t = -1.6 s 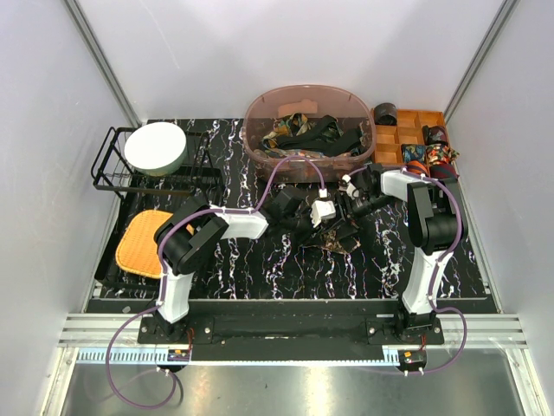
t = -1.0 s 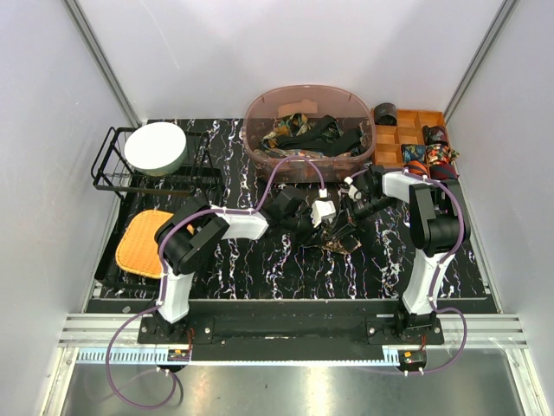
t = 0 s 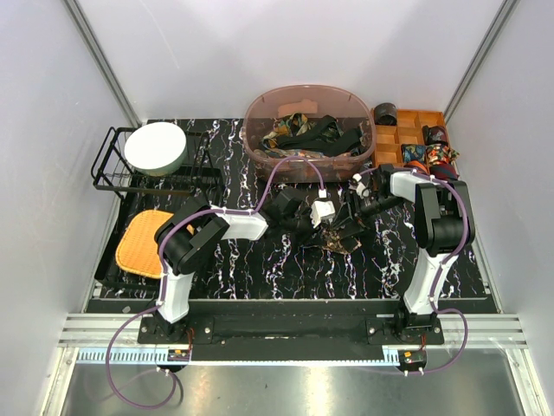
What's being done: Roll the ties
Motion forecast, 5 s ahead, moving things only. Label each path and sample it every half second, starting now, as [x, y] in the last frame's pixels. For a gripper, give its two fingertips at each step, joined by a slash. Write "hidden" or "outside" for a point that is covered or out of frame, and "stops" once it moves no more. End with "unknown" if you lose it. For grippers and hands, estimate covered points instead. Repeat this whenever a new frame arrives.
brown patterned tie: [336, 241] [336, 241] [336, 241] [335, 243] [331, 245] [327, 246] [324, 247] stops
left gripper: [319, 244]/[328, 233] [319, 244]/[328, 233] [318, 244]/[328, 233] [316, 245]/[326, 234] [311, 247]/[323, 235] [308, 250]/[321, 235] [307, 253]/[320, 236] [308, 253]/[322, 237] [309, 250]/[322, 236] [304, 260]/[322, 240] [308, 254]/[327, 240]
right gripper: [340, 238]/[332, 227] [339, 239]/[330, 229] [337, 238]/[330, 230] [334, 236]/[331, 233] [332, 240]/[328, 237] [331, 243]/[326, 239] [329, 246]/[325, 242] stops

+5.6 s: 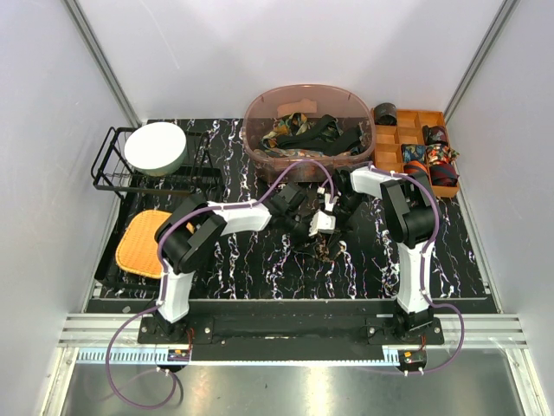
right gripper: [330, 248]/[325, 244] [330, 248]/[325, 244] [330, 248]/[325, 244] [336, 244]/[331, 236] [344, 239]/[337, 226] [345, 247]/[338, 228] [339, 247]/[336, 227] [338, 250]/[334, 230] [340, 245]/[334, 229] [340, 247]/[334, 229] [335, 243]/[332, 234]

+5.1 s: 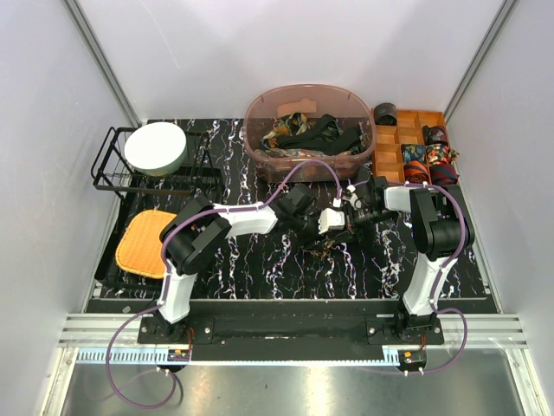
brown patterned tie: [325, 243] [323, 241] [324, 239] [326, 238] [328, 238] [329, 238] [330, 237] [352, 221] [400, 176] [425, 138] [404, 186]
left gripper: [317, 248]/[334, 238] [309, 254]/[331, 236] [310, 252]/[331, 237] [314, 249]/[332, 239] [316, 249]/[332, 240] [317, 249]/[332, 241] [314, 250]/[331, 239] [301, 249]/[320, 233] [278, 239]/[296, 226] [263, 235]/[282, 226] [262, 226]/[278, 221]
right gripper: [334, 242]/[332, 235] [332, 242]/[329, 236] [330, 242]/[327, 237] [331, 242]/[327, 236] [332, 242]/[329, 235] [334, 241]/[330, 235] [336, 239]/[332, 233] [357, 222]/[353, 217] [407, 180]/[401, 173] [434, 143]/[427, 134] [409, 186]/[402, 182]

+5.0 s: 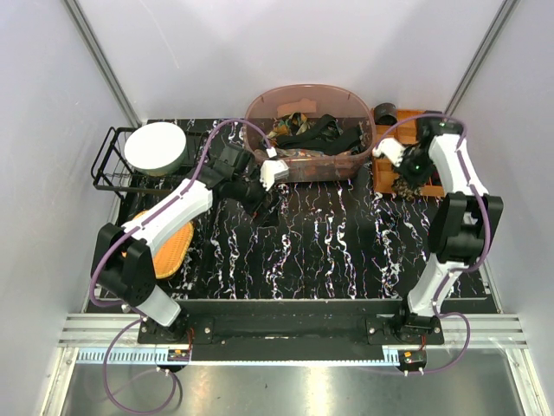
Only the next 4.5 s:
brown patterned tie: [404, 187] [403, 172] [398, 170] [394, 172] [389, 173] stops
left gripper: [262, 226]/[279, 221] [259, 222]/[276, 218] [255, 222]/[273, 218] [253, 223]/[271, 219] [252, 224]/[269, 221] [252, 224]/[269, 221] [252, 224]/[269, 221] [242, 224]/[257, 218] [227, 222]/[241, 214] [213, 221]/[225, 210]
right gripper: [409, 187]/[403, 183] [407, 174]/[401, 170] [402, 173]/[396, 168] [396, 175]/[390, 171] [391, 179]/[385, 174] [388, 185]/[382, 175] [388, 191]/[381, 181] [388, 199]/[381, 190] [388, 208]/[381, 200] [389, 216]/[381, 210]

